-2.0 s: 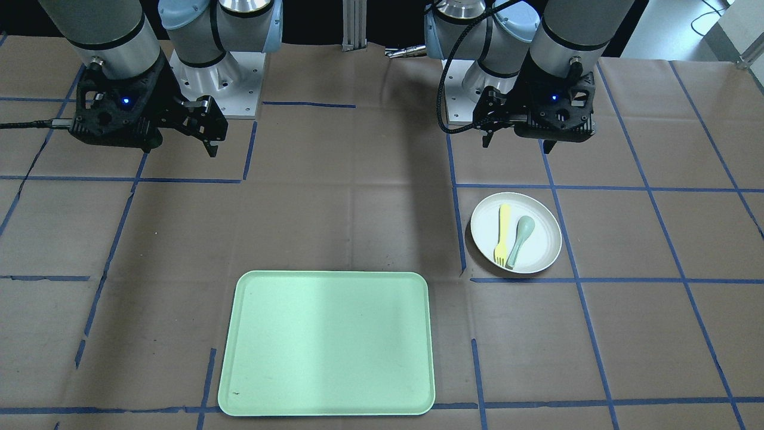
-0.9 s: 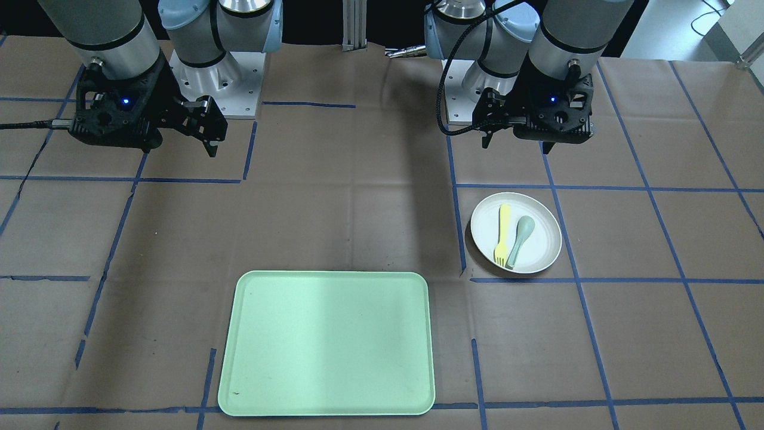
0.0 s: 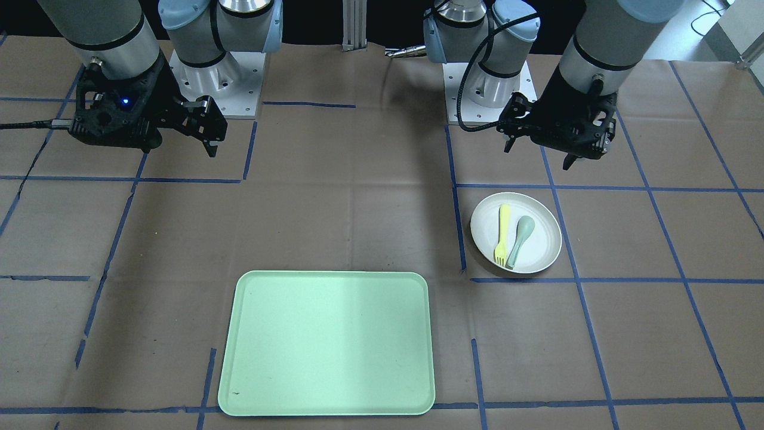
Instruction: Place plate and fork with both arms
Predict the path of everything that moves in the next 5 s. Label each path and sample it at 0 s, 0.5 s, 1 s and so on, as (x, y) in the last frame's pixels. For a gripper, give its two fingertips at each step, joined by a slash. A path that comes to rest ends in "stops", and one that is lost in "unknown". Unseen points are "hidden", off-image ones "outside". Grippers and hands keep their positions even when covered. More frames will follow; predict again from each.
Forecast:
white round plate: (516, 233) (516, 233) (516, 233) (516, 233) (516, 233) (515, 233) (513, 233) (511, 234) (507, 245) (461, 269) (409, 296)
yellow plastic fork: (503, 234) (503, 234) (503, 234) (503, 234) (503, 234) (502, 234) (501, 234) (498, 236) (496, 249) (450, 275) (397, 302)
grey-green spoon: (521, 240) (521, 240) (521, 240) (521, 240) (521, 240) (520, 240) (517, 240) (515, 241) (514, 253) (470, 278) (419, 305)
robot's left gripper: (579, 176)/(529, 157) (602, 206)/(559, 183) (596, 237)/(561, 212) (580, 248)/(552, 225) (572, 257)/(546, 235) (563, 256)/(545, 241) (553, 250)/(549, 247) (549, 251)/(548, 250) (549, 258)/(548, 257) (521, 274)/(520, 273) (469, 298)/(467, 297)

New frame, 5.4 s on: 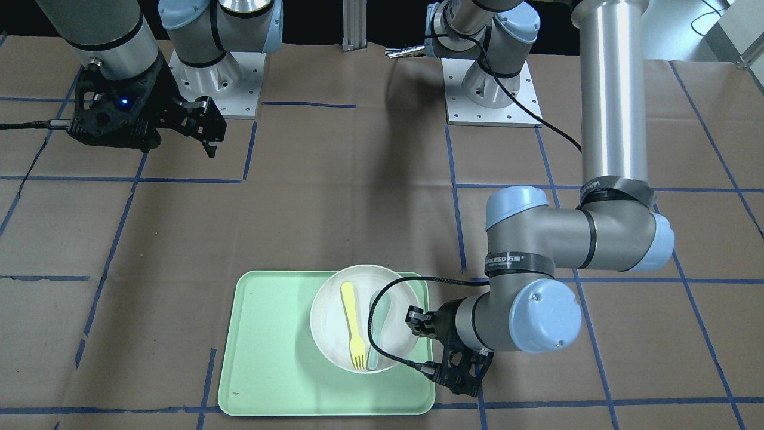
white round plate: (365, 319) (356, 328) (346, 337) (339, 343) stops
yellow plastic fork: (353, 325) (344, 333) (334, 342) (327, 348) stops
grey-green spoon: (377, 327) (367, 336) (357, 345) (350, 351) stops
robot's left gripper: (420, 328)/(418, 327) (392, 350)/(391, 349) (389, 354)/(387, 353) (399, 355)/(378, 346) (456, 319)/(408, 301) (516, 210)/(461, 193) (534, 145)/(479, 132) (540, 120)/(487, 110) (540, 121)/(486, 112) (548, 128)/(494, 119) (553, 140)/(498, 132)
robot's right gripper: (212, 153)/(152, 149) (213, 153)/(153, 149) (213, 153)/(153, 149) (213, 153)/(153, 149) (214, 153)/(154, 149) (210, 162)/(148, 159) (222, 176)/(161, 174) (232, 189)/(171, 188) (237, 198)/(175, 197) (199, 149)/(136, 147) (202, 142)/(141, 137)

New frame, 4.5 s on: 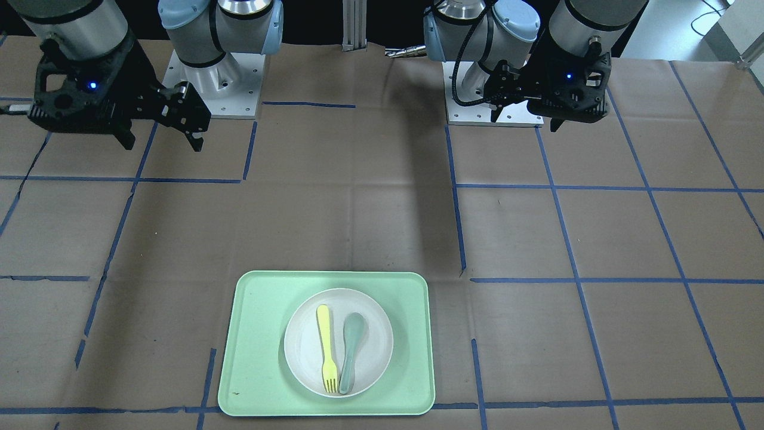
robot's left gripper: (548, 128)/(494, 119) (553, 140)/(498, 131) (554, 146)/(498, 137) stops
robot's right gripper: (199, 152)/(137, 150) (202, 139)/(141, 134) (240, 209)/(178, 207) (301, 297)/(245, 294) (325, 337)/(274, 334) (339, 345)/(293, 343) (337, 345)/(300, 344) (337, 344)/(308, 343) (334, 343)/(312, 343) (333, 344)/(315, 343) (328, 345)/(320, 345)

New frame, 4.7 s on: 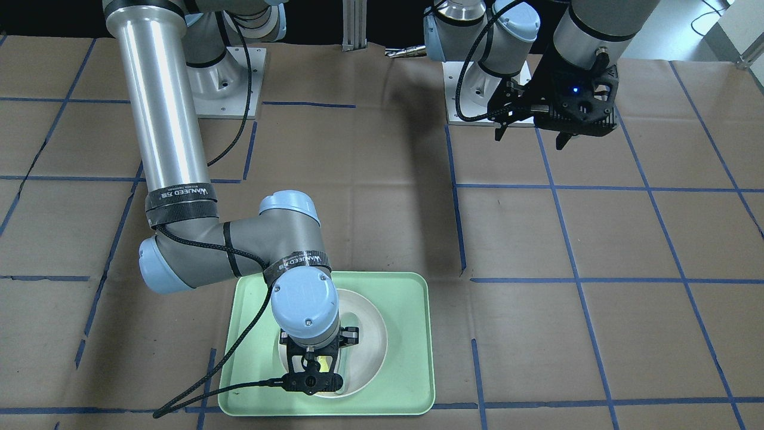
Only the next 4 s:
yellow plastic fork: (323, 348) (309, 341) (294, 335) (274, 334) (246, 342) (250, 345) stops
robot's right gripper: (331, 344)/(317, 344) (328, 346)/(320, 346) (321, 335)/(313, 335) (272, 326)/(263, 326) (253, 338)/(245, 337) (257, 341)/(249, 340) (263, 340)/(240, 338) (256, 295)/(203, 293) (219, 180)/(161, 177)

